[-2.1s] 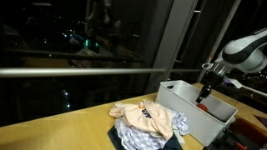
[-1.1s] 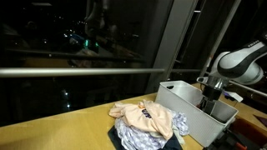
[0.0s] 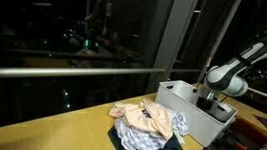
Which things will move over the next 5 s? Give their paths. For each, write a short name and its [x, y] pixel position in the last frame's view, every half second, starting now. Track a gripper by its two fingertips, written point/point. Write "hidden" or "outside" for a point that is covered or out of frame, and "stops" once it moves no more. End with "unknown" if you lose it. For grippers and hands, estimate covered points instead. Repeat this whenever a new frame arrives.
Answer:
pink shirt: hidden hidden hidden [199, 95] [190, 84] [168, 106] [155, 123] [155, 132] [155, 136] stops
gripper: [194, 124]/[195, 129] [193, 123]/[194, 125] [200, 113]/[200, 113] [206, 85]/[206, 85] [207, 56]/[207, 56] [205, 29]/[206, 29] [195, 47]/[198, 51] [206, 71]/[209, 78] [208, 92]/[213, 102] [209, 92]/[215, 101] [201, 94]/[207, 102]

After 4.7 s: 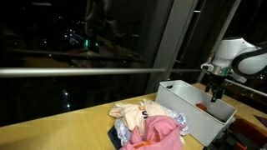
orange plush vegetable with green leaves: [206, 112] [206, 112] [206, 112] [205, 112] [200, 102] [190, 84] [175, 73] [168, 86] [170, 102] [164, 107] [158, 111]
gripper: [207, 92]/[212, 101] [198, 96]/[204, 104] [196, 104]/[202, 112] [195, 107]/[199, 112] [196, 100]/[197, 101] [188, 74]/[189, 76] [169, 55]/[170, 56] [161, 75]/[162, 76] [162, 84]/[166, 87] [164, 83]/[171, 89] [162, 83]/[170, 92]

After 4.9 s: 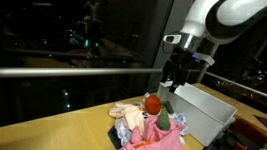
orange plush vegetable with green leaves: [158, 111] [158, 112] [158, 114] [167, 109] [176, 103] [188, 96] [217, 79] hidden hidden hidden hidden
gripper: [163, 83]/[171, 92] [155, 86]/[162, 95] [148, 94]/[155, 103] [148, 105]/[154, 111] [165, 101]/[166, 102] [192, 87]/[192, 87] [221, 72]/[221, 73] [222, 70]/[224, 71] [217, 67]/[222, 71] [198, 67]/[205, 75] [172, 83]/[178, 95]

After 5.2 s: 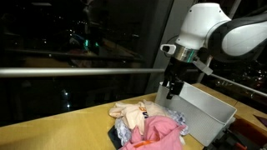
peach printed shirt: [142, 116] [142, 116] [146, 113] [149, 111] [155, 106] [171, 83] [195, 56] [222, 55] [220, 73] [208, 100] [202, 113]
lavender patterned garment: [149, 131] [149, 131] [150, 128] [151, 125] [152, 121] [152, 119] stops
dark navy garment: [144, 140] [144, 140] [146, 137] [148, 134] [150, 131] stops
gripper: [164, 86]/[168, 98] [151, 99]/[154, 110] [154, 111]/[156, 122] [160, 114]/[160, 120] [169, 108]/[169, 109] [180, 82]/[180, 83] [205, 46]/[206, 47] [234, 46]/[234, 46] [231, 61]/[232, 62] [225, 58]/[227, 61] [200, 63]/[206, 69]

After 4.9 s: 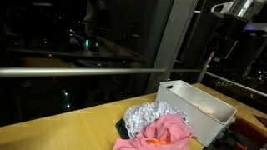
pink shirt: [160, 136] [160, 136] [160, 136] [160, 136] [160, 136] [158, 136] [159, 130] [161, 121] [186, 86] [218, 51] [226, 46]
lavender patterned garment: [152, 118] [152, 118] [152, 118] [152, 118] [152, 119] [153, 118] [154, 113] [157, 106] [177, 86] [208, 58] [217, 53]
gripper: [205, 59]/[210, 65] [173, 91]/[180, 103] [157, 101]/[164, 114] [152, 109]/[159, 122] [154, 116]/[161, 128] [154, 121]/[158, 129] [156, 113]/[157, 115] [169, 91]/[170, 92] [193, 52]/[194, 53] [228, 20]/[229, 20] [245, 14]/[245, 14]

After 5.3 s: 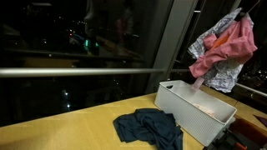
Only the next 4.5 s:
pink shirt: [227, 46] [216, 43] [210, 43] [211, 50] [210, 59] hidden hidden hidden hidden hidden
lavender patterned garment: [218, 53] [207, 50] [201, 51] [203, 56] [203, 65] [194, 85] [190, 98] [191, 99] stops
gripper: [237, 20]/[237, 20] [226, 15]/[226, 15] [220, 10]/[220, 10] [220, 21]/[221, 21] [219, 31]/[219, 31] [214, 38]/[215, 39] [210, 39]/[213, 40] [184, 55]/[187, 60] [163, 83]/[165, 93] [152, 95]/[154, 110]

